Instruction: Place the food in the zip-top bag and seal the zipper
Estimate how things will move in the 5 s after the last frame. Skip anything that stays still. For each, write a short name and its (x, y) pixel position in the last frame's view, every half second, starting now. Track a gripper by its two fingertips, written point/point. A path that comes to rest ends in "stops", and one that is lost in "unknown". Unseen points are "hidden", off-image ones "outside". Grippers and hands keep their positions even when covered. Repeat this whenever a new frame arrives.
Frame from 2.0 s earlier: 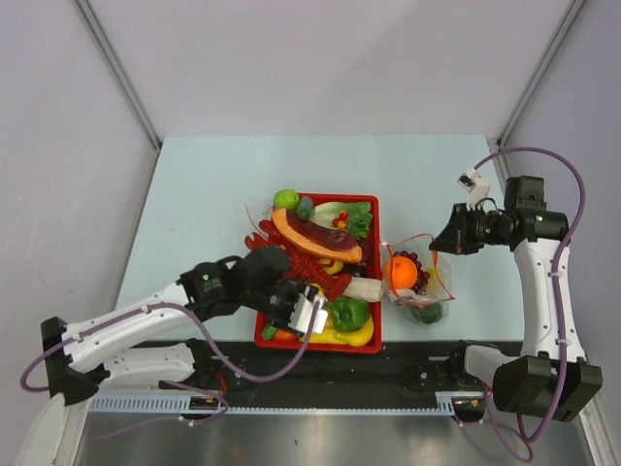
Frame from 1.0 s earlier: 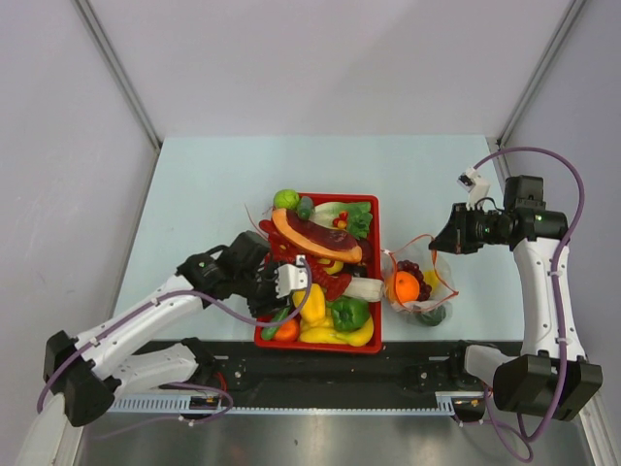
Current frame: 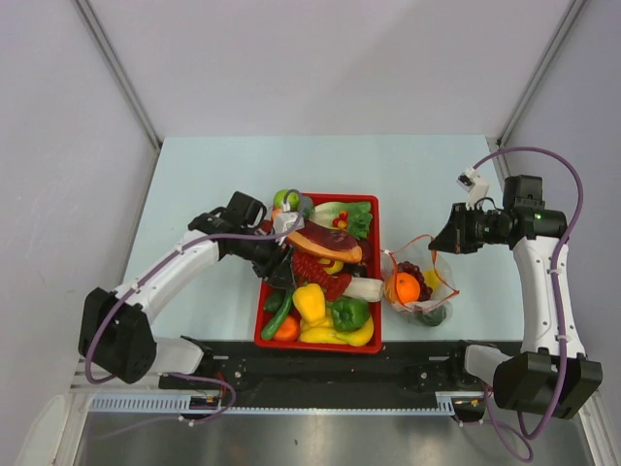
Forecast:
long green chili pepper: (278, 314) (278, 314) (278, 314) (278, 295) (337, 248) (431, 230) (435, 262) (439, 270) (433, 275) (428, 278) (426, 280)
orange fruit: (403, 287) (403, 287) (403, 288) (404, 289) (405, 289) (408, 286) (410, 288) (414, 287) (415, 287) (413, 292) (412, 294)
pink peach: hidden hidden hidden hidden hidden hidden (407, 300) (411, 300) (411, 300) (399, 284) (397, 283)
left gripper: (284, 289)/(295, 285) (286, 280)/(294, 278) (286, 280)/(292, 278) (286, 261)/(291, 260) (339, 222)/(342, 217) (426, 208)/(427, 202) (425, 243)/(427, 238) (429, 255)/(431, 250) (427, 286)/(444, 269) (392, 236)/(389, 198) (378, 271)/(387, 243)
right gripper: (430, 246)/(432, 249) (430, 246)/(432, 249) (430, 246)/(432, 249) (429, 246)/(431, 249) (428, 242)/(430, 247) (435, 239)/(437, 243) (433, 237)/(435, 241) (433, 236)/(435, 241) (433, 235)/(435, 240) (434, 236)/(436, 241) (430, 233)/(432, 237)

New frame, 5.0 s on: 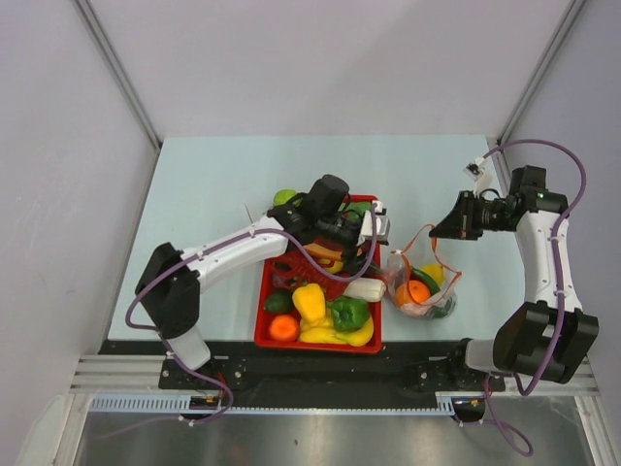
clear zip-top bag with orange zipper: (422, 278) (422, 278) (426, 276) (438, 258) (437, 255) (435, 254) (433, 253) (430, 252) stops
long green chili pepper: (426, 280) (426, 279) (430, 274) (442, 248) hidden hidden hidden hidden hidden hidden (417, 242)
orange fruit: (412, 294) (414, 294) (418, 291) (428, 258) (431, 252) (434, 249) (437, 247) (440, 244) (443, 242) (445, 241) (448, 247)
bunch of purple grapes: (411, 283) (411, 283) (413, 281) (425, 275) (424, 272) (422, 269) (420, 266) (419, 263) (417, 260) (415, 257) (418, 255)
yellow lemon: (433, 275) (433, 275) (436, 272) hidden hidden hidden hidden hidden hidden hidden (422, 237)
small dark green melon: (440, 306) (440, 306) (440, 304) (455, 284) hidden hidden hidden hidden hidden hidden hidden
pink peach: (397, 282) (397, 282) (399, 282) (407, 268) (405, 264) (402, 262) (399, 261) (396, 259) (393, 257) stops
left gripper: (377, 272)/(387, 245) (395, 263)/(398, 256) (398, 258)/(401, 253) (393, 240)/(395, 234) (393, 238)/(395, 232) (393, 239)/(395, 233) (392, 239)/(395, 233) (392, 239)/(395, 233) (392, 240)/(395, 234) (391, 240)/(394, 235) (393, 235)/(392, 224)
right gripper: (430, 233)/(432, 237) (430, 234)/(432, 238) (437, 245)/(461, 249) (474, 227)/(494, 236) (465, 226)/(482, 234) (451, 227)/(465, 234) (437, 227)/(447, 234) (422, 228)/(430, 234) (408, 229)/(412, 234) (398, 229)/(400, 234) (419, 226)/(422, 232)

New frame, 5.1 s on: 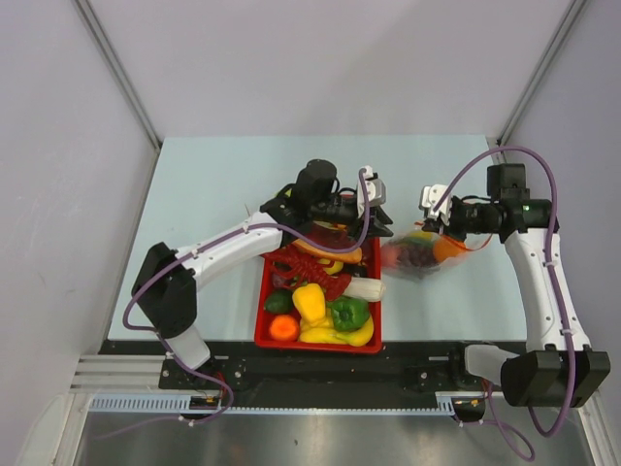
clear zip-top bag with orange zipper: (427, 251) (428, 254) (433, 254) (438, 253) (443, 252) (456, 252) (444, 253) (440, 259) (440, 265) (438, 267) (432, 223)
long green chili pepper: (417, 242) (417, 244) (421, 244) (424, 244) (428, 245) (444, 244) (437, 240) (435, 247) (438, 256) (421, 267) hidden
orange fruit: (448, 249) (449, 249) (453, 248) (456, 247) (460, 247) (487, 248) (473, 250) (470, 253) (467, 259) (463, 266) (448, 219)
bunch of purple grapes: (419, 254) (416, 260) (421, 261) (425, 261) (430, 262) (447, 261) (436, 262) (431, 266) (428, 273) (425, 285) (421, 238)
yellow lemon: (422, 237) hidden hidden hidden (443, 243) (466, 243) (460, 240) (452, 246) (448, 253) (438, 260) hidden
small dark green melon: hidden hidden hidden hidden (451, 272) (474, 271) (465, 267) (458, 271) (452, 278) (450, 293) (441, 252)
pink peach: (391, 255) (391, 255) (395, 255) (398, 255) (402, 255) (420, 257) (411, 257) (405, 263) (401, 271) (396, 289) (392, 242)
left gripper: (393, 234)/(392, 221) (405, 236)/(405, 224) (397, 229)/(398, 220) (389, 223)/(391, 215) (381, 216)/(384, 210) (407, 231)/(405, 199) (401, 244)/(417, 228) (408, 244)/(415, 240) (410, 253)/(417, 249) (416, 239)/(436, 236) (413, 215)/(433, 205)
right gripper: (423, 225)/(426, 231) (408, 229)/(411, 234) (435, 233)/(438, 239) (464, 237)/(466, 244) (492, 241)/(495, 248) (500, 236)/(505, 246) (482, 235)/(488, 245) (487, 237)/(493, 247) (498, 241)/(504, 251) (502, 237)/(507, 244) (487, 198)/(492, 206)

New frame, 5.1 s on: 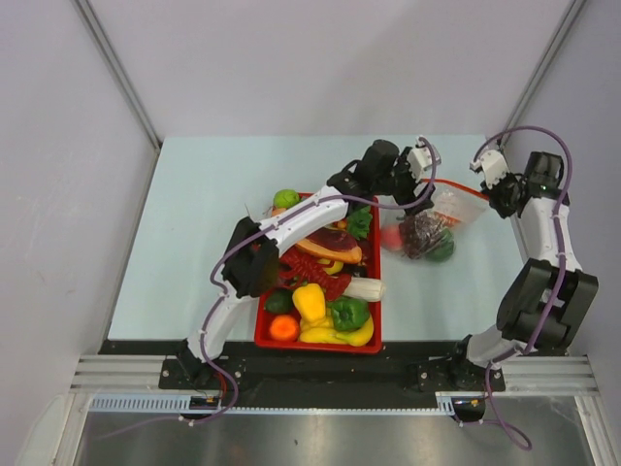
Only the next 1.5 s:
clear zip-top bag with orange zipper: (432, 218) (427, 206) (423, 199) (422, 200)
long green chili pepper: hidden (443, 220) (436, 201) (430, 194)
orange fruit: (446, 215) (448, 204) (446, 195) (440, 188)
bunch of purple grapes: (421, 233) (419, 219) (414, 201) (408, 195)
small dark green melon: (440, 248) (441, 239) (439, 227) (441, 222)
pink peach: (392, 237) (393, 231) (391, 219) (392, 217)
left gripper: (412, 213)/(433, 202) (380, 178)/(391, 157) (309, 144)/(290, 106) (247, 146)/(227, 106)
right gripper: (485, 194)/(491, 202) (464, 169)/(474, 182) (458, 164)/(475, 182) (457, 159)/(478, 155)

